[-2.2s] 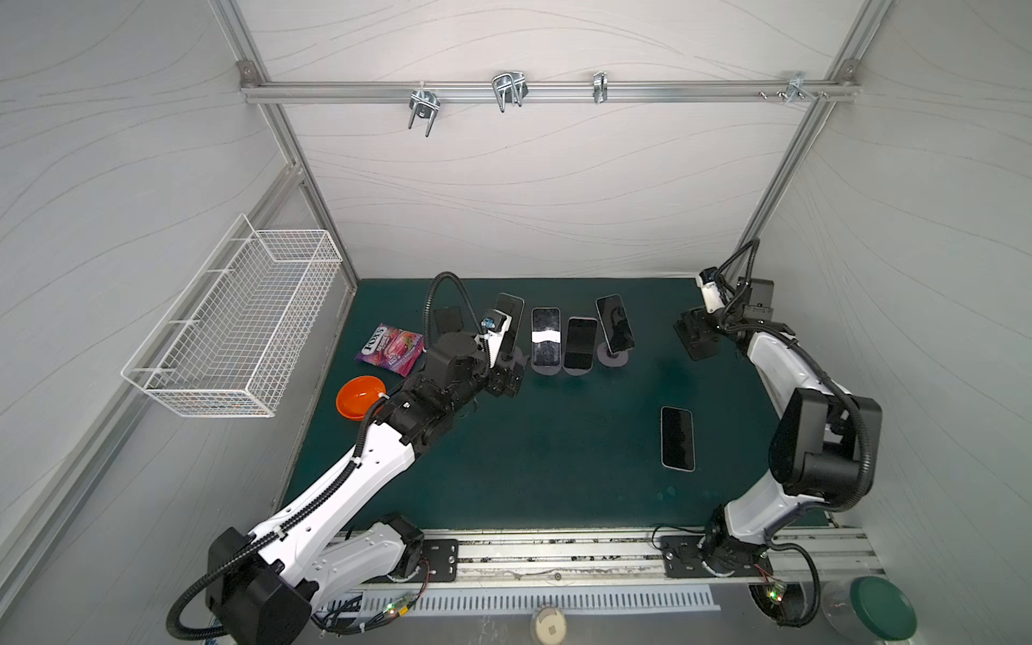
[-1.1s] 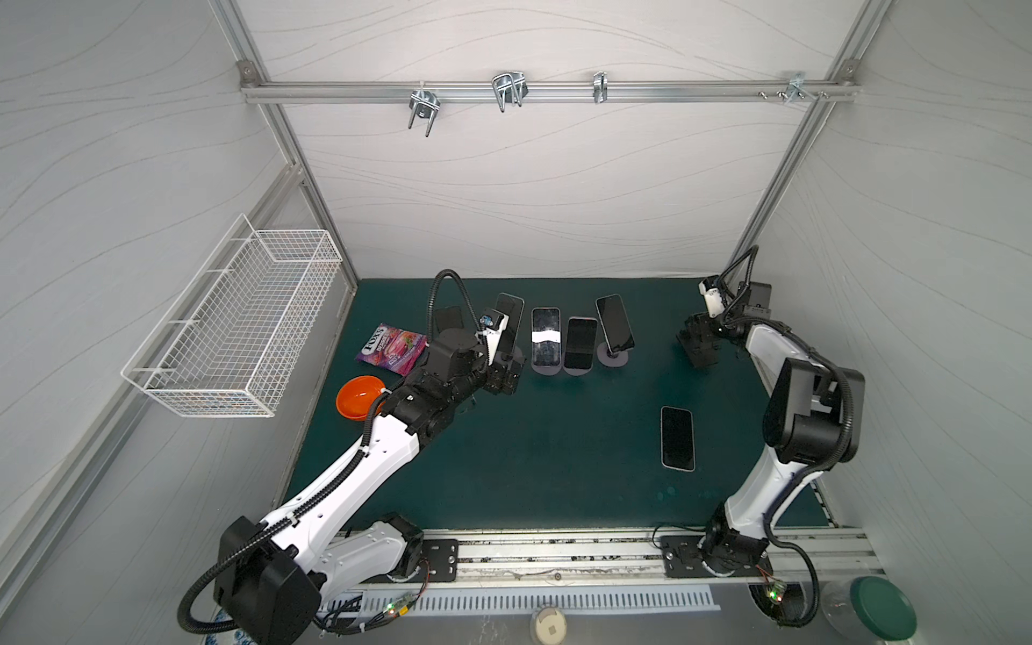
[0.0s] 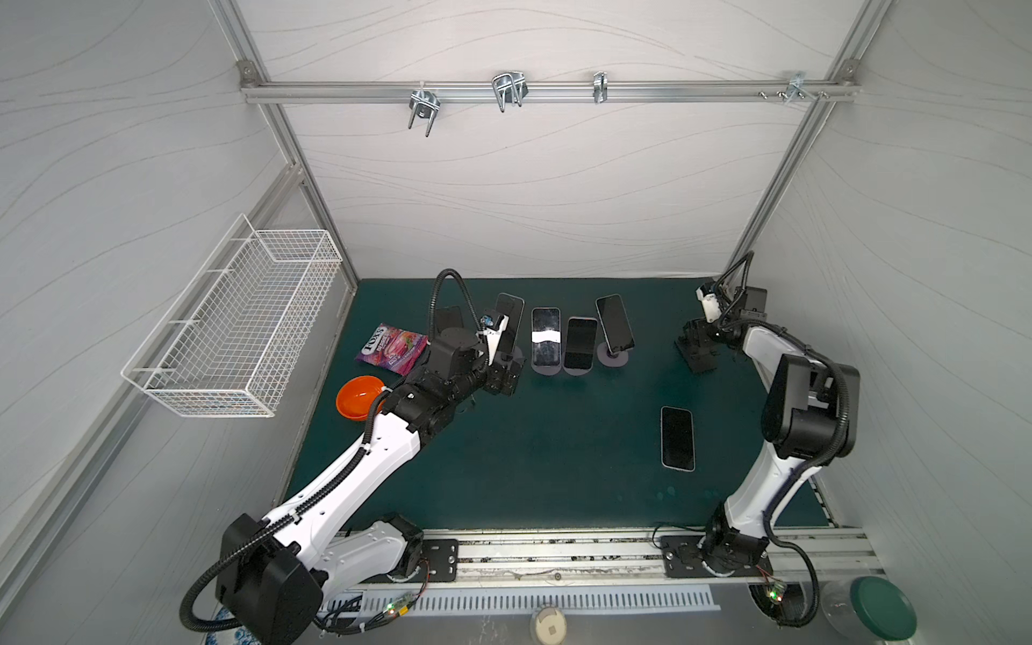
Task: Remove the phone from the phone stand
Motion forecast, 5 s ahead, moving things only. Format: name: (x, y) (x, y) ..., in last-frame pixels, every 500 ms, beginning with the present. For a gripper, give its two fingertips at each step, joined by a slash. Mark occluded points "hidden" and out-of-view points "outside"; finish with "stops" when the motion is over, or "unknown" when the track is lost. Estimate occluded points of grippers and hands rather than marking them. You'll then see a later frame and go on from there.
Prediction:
left gripper: (521, 364)/(513, 392) (521, 364)/(513, 392) (521, 366)/(513, 393) (518, 366)/(510, 393) (516, 368)/(508, 396) (514, 368)/(506, 395) (521, 356)/(514, 384) (540, 331)/(531, 360) (554, 336)/(546, 363) (560, 342)/(552, 370) (560, 343)/(552, 374)
right gripper: (685, 331)/(692, 348) (685, 331)/(692, 348) (685, 329)/(692, 350) (682, 324)/(689, 350) (686, 299)/(692, 324) (679, 264)/(687, 289) (668, 239)/(684, 269) (642, 258)/(660, 282) (629, 296)/(643, 317) (617, 304)/(630, 326) (608, 304)/(626, 325)

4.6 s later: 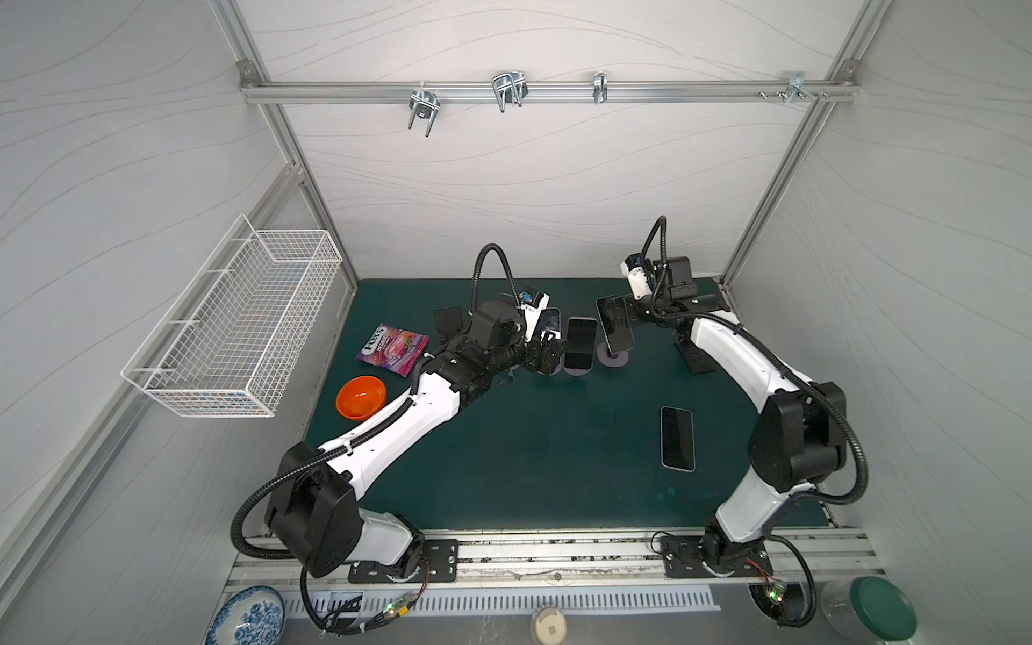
right gripper: (614, 303)/(627, 326) (606, 305)/(626, 324) (601, 311)/(626, 321) (598, 316)/(627, 319) (599, 319)/(627, 318) (601, 321)/(627, 318) (601, 321)/(629, 318) (602, 321)/(629, 318) (603, 321)/(630, 318) (603, 317)/(630, 314) (606, 310)/(633, 307)

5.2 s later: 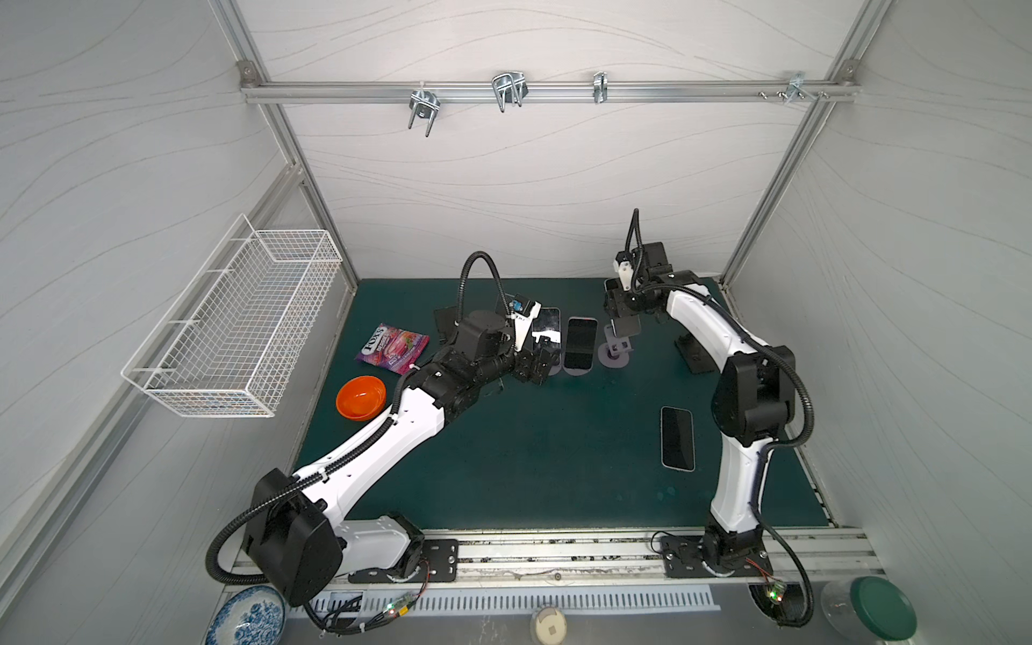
black smartphone: (622, 308) (625, 306) (630, 310) (643, 330) (655, 350) (661, 367) (662, 385) (662, 403) (655, 419) (646, 429) (642, 434)
left gripper: (550, 355)/(542, 384) (548, 358)/(540, 387) (551, 363)/(542, 393) (566, 376)/(555, 409) (581, 390)/(569, 424) (589, 400)/(575, 436) (586, 406)/(572, 442) (583, 412)/(570, 448) stops
right gripper: (608, 306)/(635, 303) (610, 304)/(638, 302) (615, 307)/(643, 307) (629, 325)/(655, 329) (643, 344)/(668, 351) (647, 361)/(674, 369) (647, 379)/(675, 387) (646, 396)/(675, 404) (638, 411)/(668, 417) (628, 419)/(661, 425) (625, 425)/(658, 429)

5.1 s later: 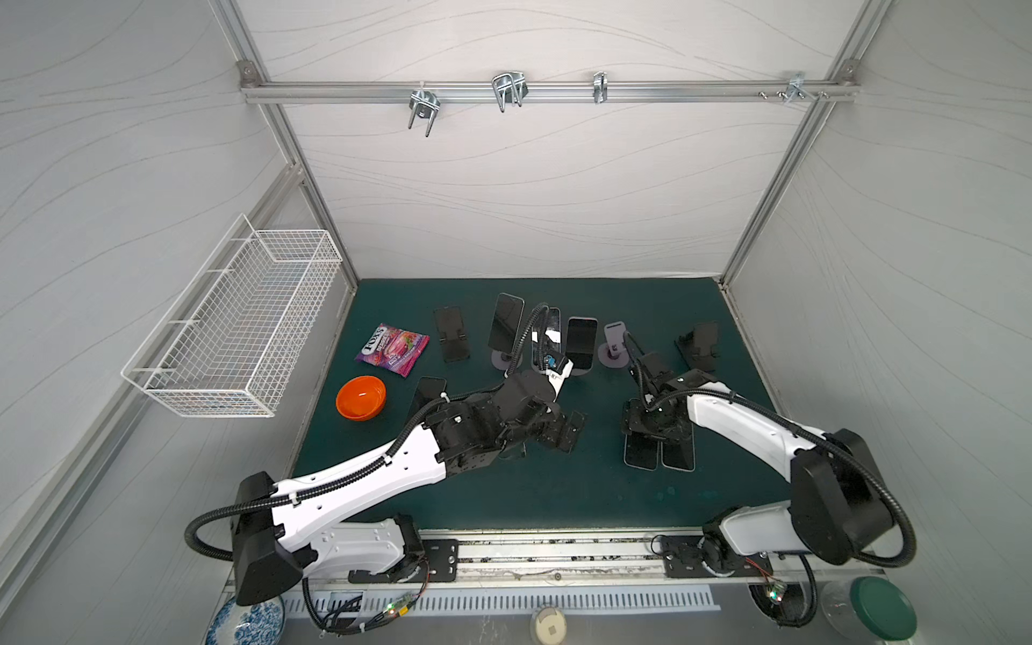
left gripper: (584, 418)/(571, 451) (584, 418)/(571, 451) (582, 416)/(569, 450) (565, 419)/(554, 453) (549, 421)/(538, 456) (538, 422)/(529, 458) (540, 423)/(531, 458) stops

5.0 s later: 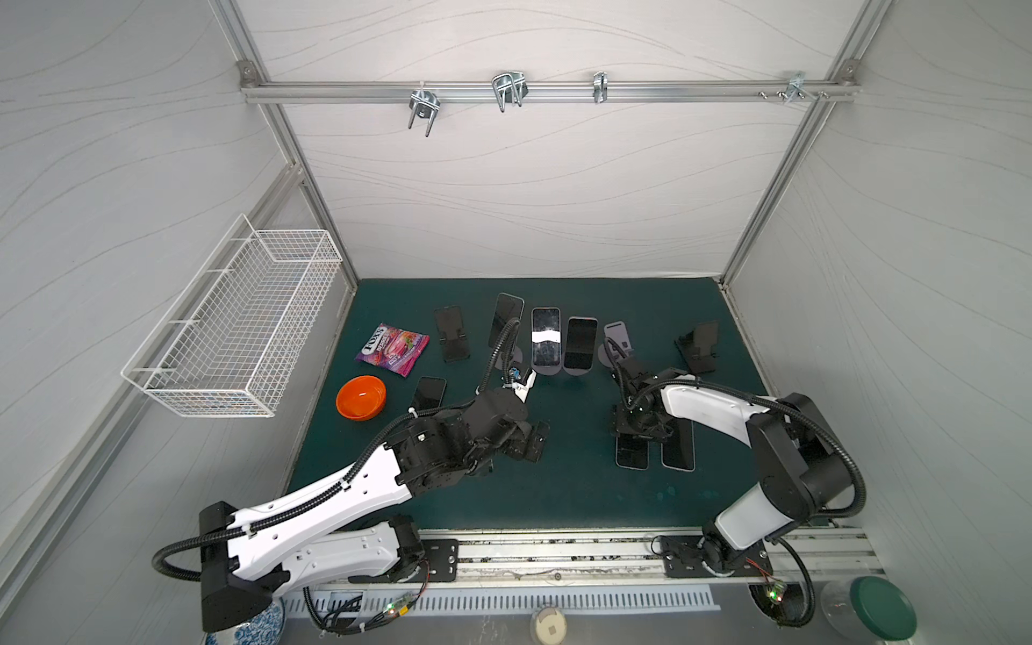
left gripper: (547, 427)/(535, 460) (547, 427)/(535, 460) (547, 426)/(535, 460) (547, 426)/(535, 460) (556, 421)/(544, 453) (580, 406)/(566, 436) (605, 390)/(587, 419) (617, 368)/(602, 395) (626, 356)/(613, 382) (622, 353)/(609, 377) (613, 350)/(590, 371)
right gripper: (614, 431)/(648, 432) (614, 431)/(650, 432) (614, 429)/(652, 432) (616, 423)/(654, 430) (621, 413)/(652, 426) (625, 402)/(645, 421) (630, 391)/(638, 417) stops

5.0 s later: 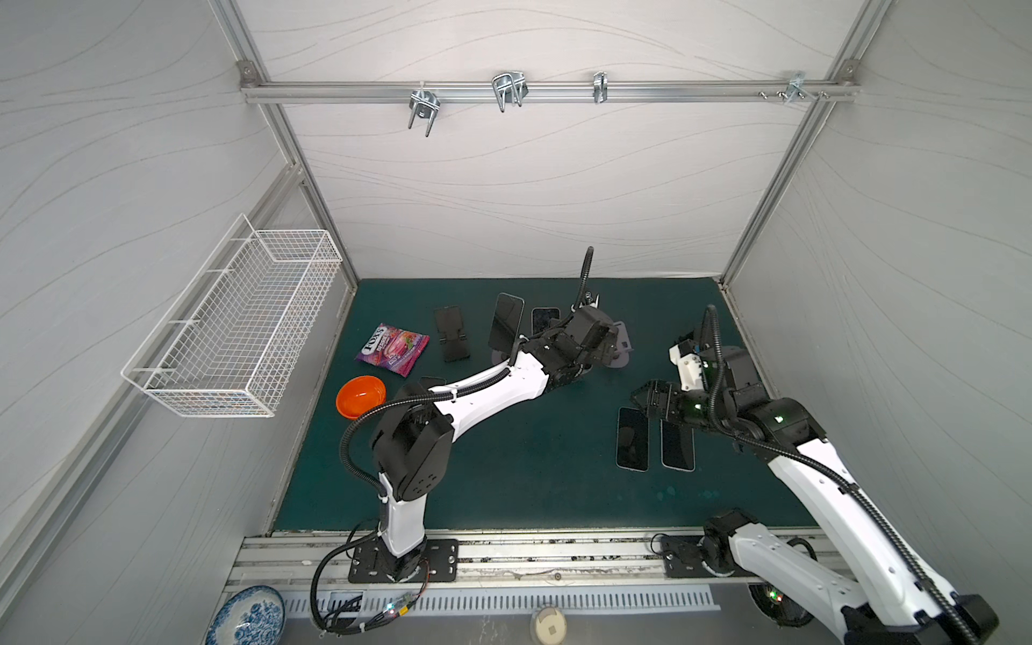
left gripper: (613, 350)/(590, 371) (606, 348)/(577, 364) (602, 347)/(569, 358) (600, 347)/(567, 354) stops

